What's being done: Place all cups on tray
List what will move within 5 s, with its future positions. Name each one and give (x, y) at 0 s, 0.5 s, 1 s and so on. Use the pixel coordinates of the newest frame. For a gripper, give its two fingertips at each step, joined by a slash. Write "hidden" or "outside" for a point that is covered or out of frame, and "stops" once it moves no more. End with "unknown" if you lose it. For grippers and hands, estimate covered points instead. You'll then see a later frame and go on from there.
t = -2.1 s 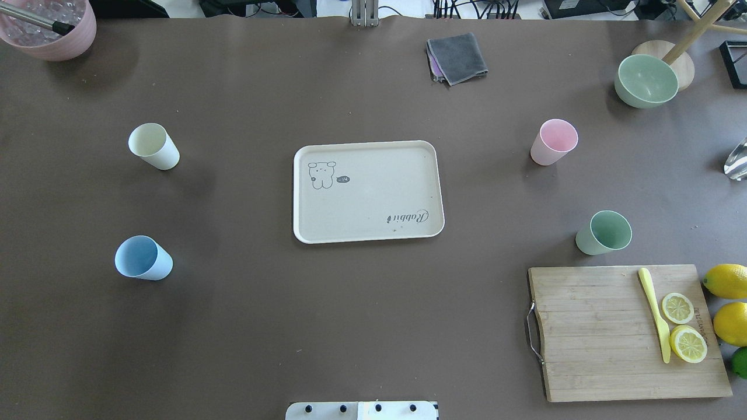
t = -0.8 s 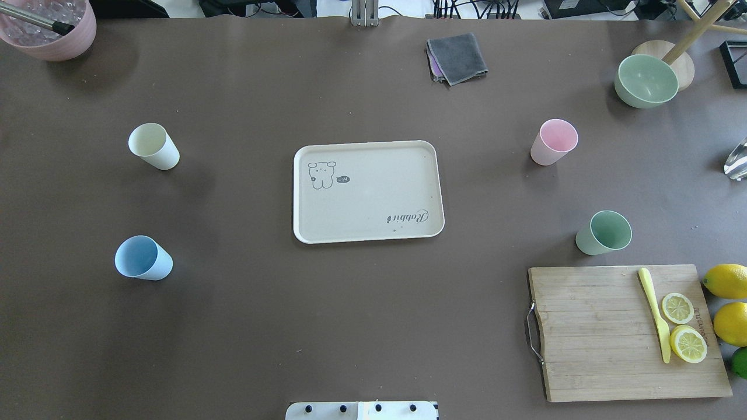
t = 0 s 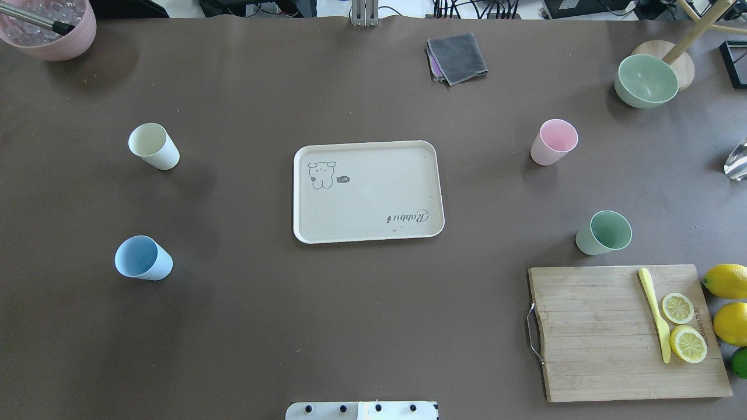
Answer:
blue cup: (144, 258) (144, 258) (144, 258) (144, 258) (144, 258) (144, 258) (144, 258) (144, 258) (144, 258) (145, 250) (148, 235)
robot's left gripper: outside outside outside outside outside/(40, 198) (65, 233)/(108, 232) (89, 237)/(130, 235) (100, 240)/(140, 239) (110, 254)/(145, 254) (128, 256)/(131, 256) (131, 239)/(132, 239)

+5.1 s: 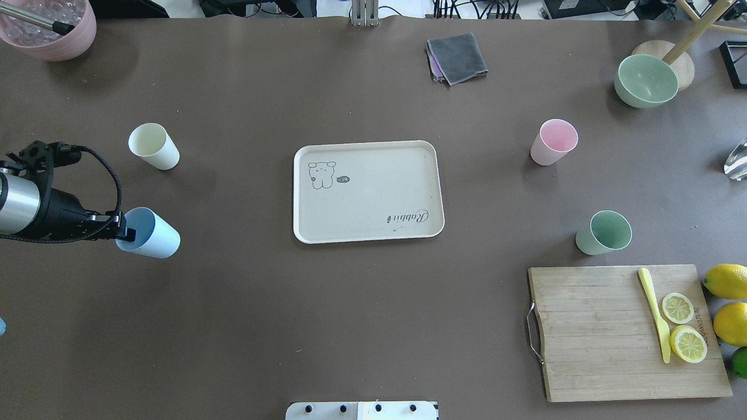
blue cup: (148, 233) (194, 204) (259, 189) (295, 191) (310, 196) (315, 199) (317, 199) (321, 198) stops
robot's left gripper: (133, 236)/(134, 236) (177, 207)/(179, 207) (241, 195)/(242, 194) (278, 197)/(280, 196) (294, 202)/(295, 201) (297, 204)/(299, 204) (298, 205)/(300, 204) (304, 204)/(306, 203) stops
robot's right gripper: outside (724, 149)/outside (636, 155)/(680, 156) (625, 186)/(668, 184) (625, 201)/(666, 199) (615, 214)/(657, 211) (615, 228)/(657, 224) (616, 232)/(657, 228) (616, 234)/(658, 230) (613, 235)/(652, 231) (611, 232)/(633, 229)

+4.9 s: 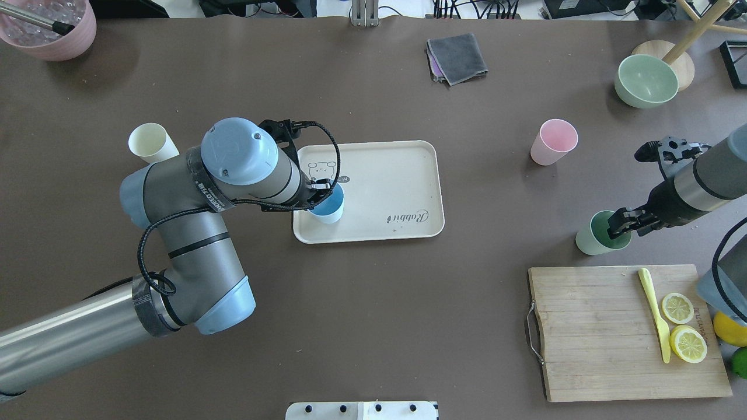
green cup: (603, 232) (598, 225) (585, 208) (540, 189) (484, 175) (445, 179) (434, 189) (428, 191) (424, 190) (421, 189) (417, 191)
robot's left gripper: (308, 204)/(310, 204) (296, 207)/(330, 199) (284, 202)/(328, 193) (223, 156)/(268, 155) (128, 98)/(175, 105) (90, 80)/(134, 89) (109, 103)/(151, 109) (109, 121)/(150, 126) (109, 133)/(149, 138) (126, 149)/(156, 154) (143, 151)/(145, 151)
robot's right gripper: (610, 232)/(639, 229) (613, 224)/(615, 224) (600, 206)/(601, 206) (556, 186)/(557, 186) (500, 175)/(502, 175) (460, 178)/(461, 179) (450, 190)/(451, 190) (443, 190)/(445, 190) (441, 190)/(442, 190) (438, 188)/(439, 188) (416, 185)/(436, 186)

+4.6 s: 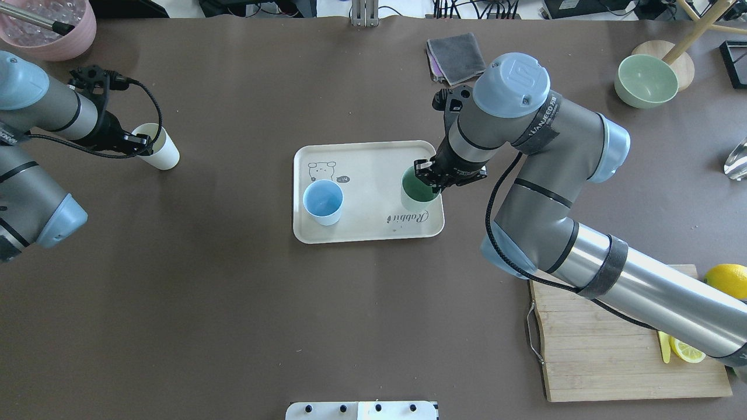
cream cup: (154, 146) (165, 132) (190, 125) (244, 132) (298, 140) (320, 157) (323, 163) stops
pink cup: hidden hidden hidden hidden (554, 141) (554, 141) (554, 141) (554, 141) (554, 141) (549, 134) (504, 125)
robot's left gripper: (131, 152)/(153, 155) (144, 147)/(145, 147) (173, 117)/(175, 117) (243, 117)/(245, 117) (286, 140)/(288, 140) (304, 159)/(305, 159) (307, 167)/(308, 167) (299, 163)/(316, 162) (284, 140)/(328, 136) (276, 121)/(322, 115) (218, 101)/(266, 102)
robot's right gripper: (435, 187)/(437, 187) (411, 184)/(437, 186) (427, 165)/(471, 171) (497, 142)/(540, 144) (553, 118)/(596, 117) (569, 121)/(612, 119) (561, 130)/(603, 127) (560, 134)/(600, 131) (563, 143)/(580, 142) (562, 138)/(564, 138) (522, 124)/(524, 124)

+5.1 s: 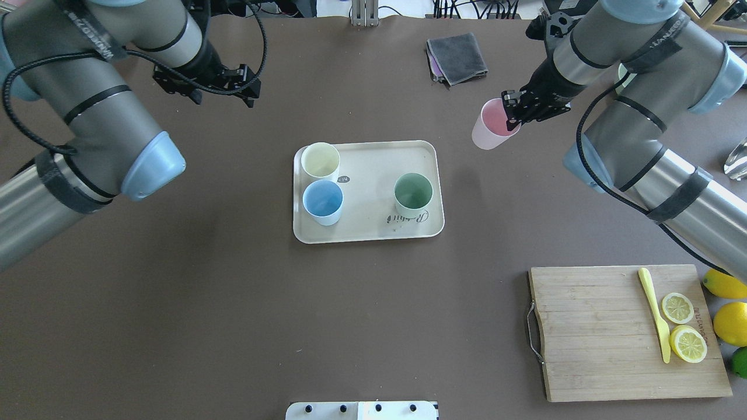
pink cup: (496, 124) (441, 137) (423, 152) (416, 159) stops
robot's left gripper: (204, 100)/(252, 102) (102, 87)/(151, 92) (65, 75)/(115, 78) (59, 77)/(110, 79) (51, 73)/(102, 77) (33, 75)/(84, 80) outside/(3, 92) outside outside stops
robot's right gripper: (512, 125)/(514, 125) (454, 139)/(455, 139) (434, 155)/(436, 155) (416, 158)/(434, 159) (442, 109)/(484, 109) (519, 83)/(563, 84) (642, 77)/(688, 75) (742, 129)/outside outside outside outside

